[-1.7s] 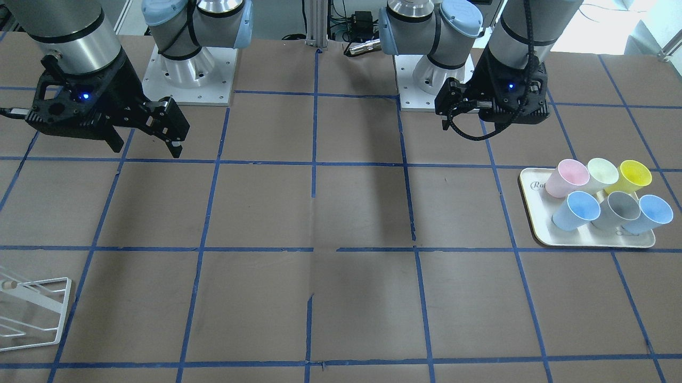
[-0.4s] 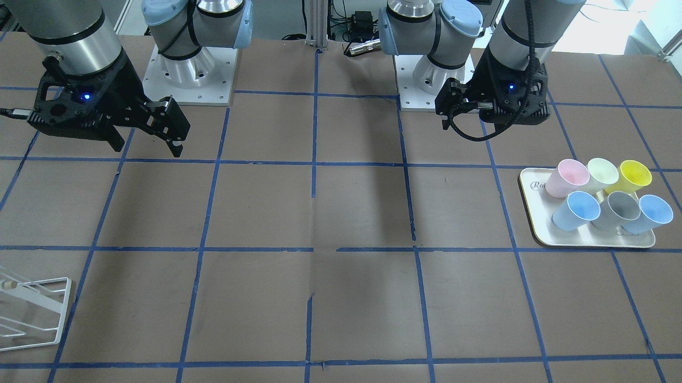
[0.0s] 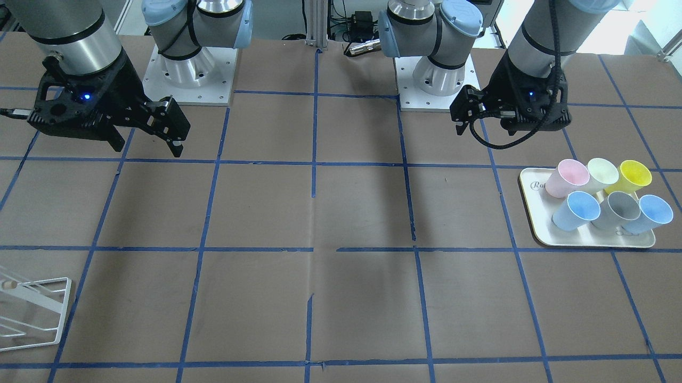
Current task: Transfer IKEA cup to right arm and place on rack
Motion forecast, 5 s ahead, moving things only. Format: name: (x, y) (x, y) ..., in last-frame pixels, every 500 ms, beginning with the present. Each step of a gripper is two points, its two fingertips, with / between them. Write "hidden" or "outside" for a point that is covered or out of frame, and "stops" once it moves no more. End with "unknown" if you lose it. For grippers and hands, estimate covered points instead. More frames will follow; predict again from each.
light blue cup: (575, 211) (575, 211) (575, 211) (575, 211) (575, 211) (575, 211) (575, 211) (575, 211) (577, 210) (580, 209) (549, 207)
robot's left gripper: (507, 132)/(460, 132) (536, 140)/(489, 135) (599, 157)/(553, 147) (633, 183)/(588, 170) (629, 206)/(588, 190) (622, 216)/(589, 203) (615, 220)/(585, 207) (604, 222)/(578, 210) (586, 219)/(584, 218) (598, 218)/(597, 218) (580, 216)/(579, 216)

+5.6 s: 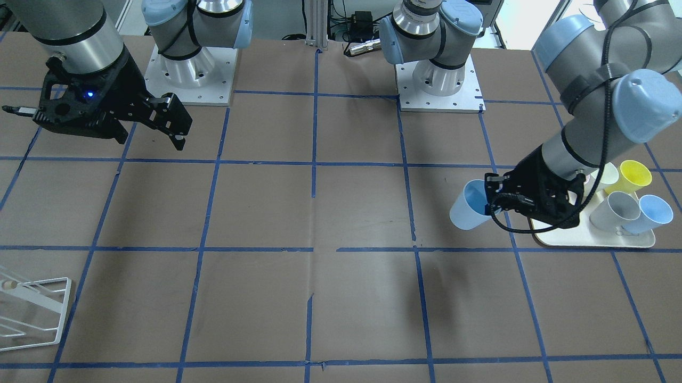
light blue cup: (471, 204) (404, 175) (349, 145) (329, 115) (310, 91) (299, 87) (293, 85) (290, 82) (291, 80) (291, 77) (291, 74)
robot's left gripper: (490, 212)/(489, 212) (423, 193)/(422, 192) (352, 155)/(352, 154) (322, 122)/(322, 121) (307, 106)/(307, 105) (299, 103)/(299, 102) (292, 96)/(292, 95) (290, 98)/(290, 97) (289, 94)/(289, 93) (289, 92)/(289, 91) (288, 85)/(288, 84)
robot's right gripper: (179, 146)/(127, 140) (184, 139)/(130, 147) (205, 123)/(153, 149) (242, 68)/(197, 117) (211, 50)/(178, 102) (229, 58)/(199, 88) (269, 69)/(240, 91) (259, 72)/(232, 104) (251, 27)/(220, 86) (255, 13)/(231, 73) (263, 19)/(251, 67)

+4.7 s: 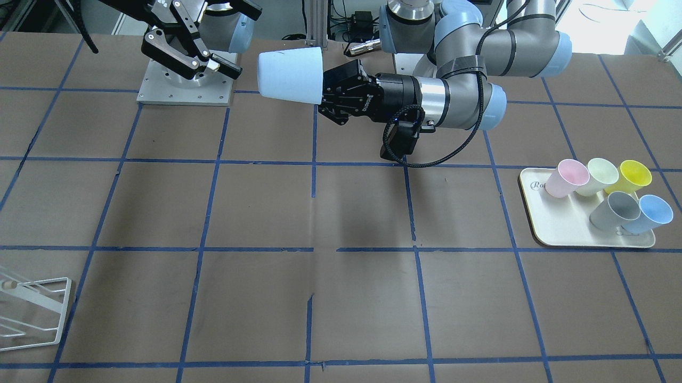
light blue cup: (291, 76) (291, 73) (292, 71) (292, 69) (291, 68) (291, 68) (291, 67) (292, 65) (278, 74) (252, 90) (211, 111)
robot's left gripper: (289, 90)/(289, 89) (287, 82)/(287, 81) (287, 83)/(287, 82) (287, 84)/(287, 83) (286, 85)/(286, 84) (286, 85)/(286, 84) (285, 87)/(287, 82) (292, 104)/(300, 69) (309, 123)/(314, 92) (339, 145)/(340, 124) (390, 176)/(372, 165)
robot's right gripper: (258, 16)/(240, 71) (263, 23)/(254, 67) (263, 32)/(254, 75) (270, 38)/(263, 81) (274, 40)/(269, 83) (280, 52)/(276, 84) (280, 49)/(277, 80) (280, 49)/(277, 79) (279, 52)/(275, 82) (266, 61)/(262, 92) (206, 91)/(195, 122)

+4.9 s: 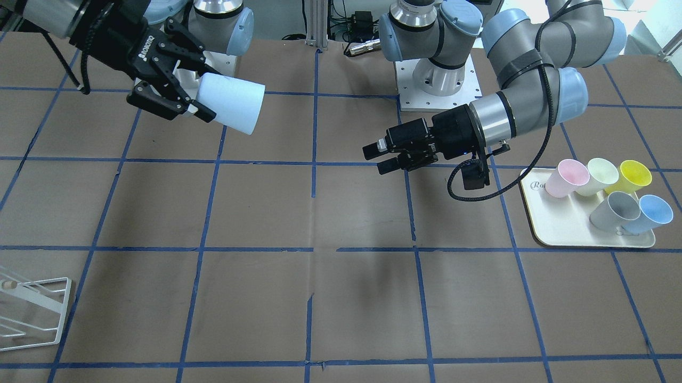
light blue cup: (231, 103) (143, 139) (54, 174) (21, 198) (12, 217) (3, 236) (2, 245) (5, 253) (9, 260) (12, 264) (15, 265)
robot's left gripper: (377, 170)/(364, 156) (430, 187)/(401, 183) (474, 171)/(431, 172) (506, 144)/(457, 145) (507, 136)/(458, 138) (498, 129)/(449, 129) (496, 131)/(448, 131) (496, 129)/(448, 129) (496, 128)/(448, 128) (497, 125)/(448, 125) (496, 122)/(447, 121)
robot's right gripper: (224, 84)/(215, 115) (140, 109)/(124, 139) (48, 144)/(27, 174) outside outside outside outside outside outside outside (4, 191)/outside

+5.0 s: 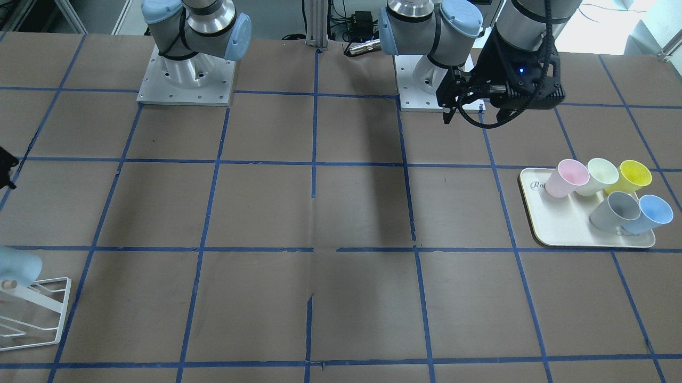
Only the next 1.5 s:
robot's right gripper: (11, 188)/outside (122, 136)/(64, 159) (180, 122)/(123, 129) (170, 151)/(110, 155)

